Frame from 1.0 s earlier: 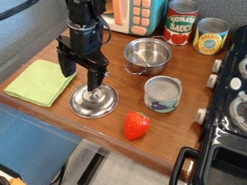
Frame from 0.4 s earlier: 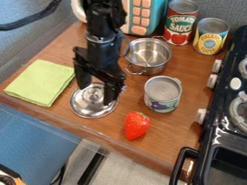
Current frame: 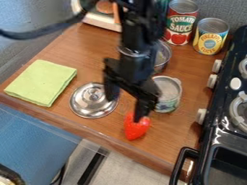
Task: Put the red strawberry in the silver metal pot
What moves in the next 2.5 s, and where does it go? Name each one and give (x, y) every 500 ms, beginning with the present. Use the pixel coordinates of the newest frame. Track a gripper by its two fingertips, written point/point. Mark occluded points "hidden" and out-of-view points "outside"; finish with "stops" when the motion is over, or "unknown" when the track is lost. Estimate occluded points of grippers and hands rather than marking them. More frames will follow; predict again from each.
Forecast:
red strawberry: (137, 125) (142, 130) (140, 128) (140, 91) (143, 60) (140, 53)
black robot gripper: (111, 100)/(137, 121) (124, 118)/(152, 137) (127, 124)/(151, 140) (127, 90)/(152, 101) (130, 62)/(154, 69) (128, 55)/(150, 61)

